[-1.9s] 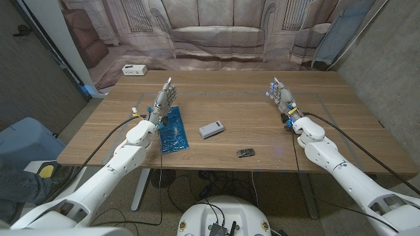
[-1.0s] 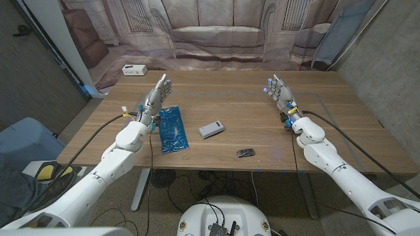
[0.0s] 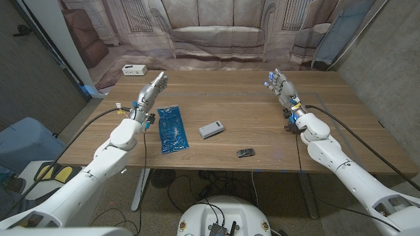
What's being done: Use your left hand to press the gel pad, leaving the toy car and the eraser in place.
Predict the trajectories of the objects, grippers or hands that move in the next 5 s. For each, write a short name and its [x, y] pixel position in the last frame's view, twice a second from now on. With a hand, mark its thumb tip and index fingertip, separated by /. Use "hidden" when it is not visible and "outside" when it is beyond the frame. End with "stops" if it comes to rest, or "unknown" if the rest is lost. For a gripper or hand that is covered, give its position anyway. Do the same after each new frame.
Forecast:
left robot hand: [163, 73]/[167, 77] [158, 71]/[161, 75] [157, 73]/[152, 75] [157, 77]/[152, 77] [160, 81]/[154, 80] [165, 86]/[157, 82] [170, 91]/[160, 85] [173, 94]/[164, 88] [175, 98]/[167, 91] [176, 102]/[168, 94] [178, 105]/[170, 98]

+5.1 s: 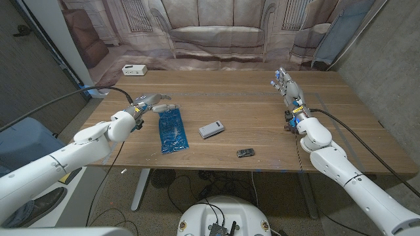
left robot hand: [178, 106]/[171, 98] [179, 110]/[171, 102] [180, 113]/[171, 105] [181, 116]/[172, 108] [182, 117]/[173, 110] [183, 118]/[174, 112] stops

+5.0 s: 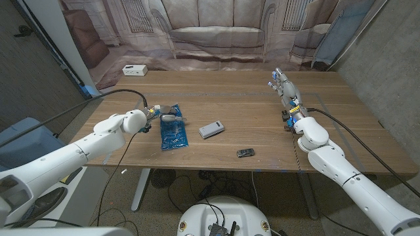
left robot hand: [186, 119]/[177, 112] [186, 119]/[177, 112] [185, 119]/[176, 112] [185, 118]/[176, 111] [184, 117]/[175, 110] [183, 115]/[174, 109] [182, 113]/[174, 106] [180, 110]/[173, 104] [179, 106]/[172, 101] [177, 102]/[170, 96] [175, 96]/[168, 90]

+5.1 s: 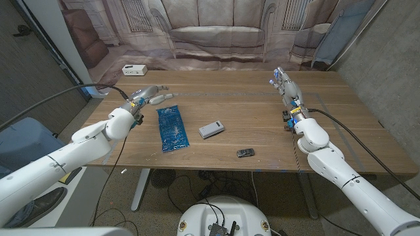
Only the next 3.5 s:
left robot hand: [175, 95]/[168, 88] [177, 85]/[167, 81] [178, 77]/[171, 75] [178, 71]/[173, 73] [176, 66]/[176, 71] [174, 63]/[178, 69] stops

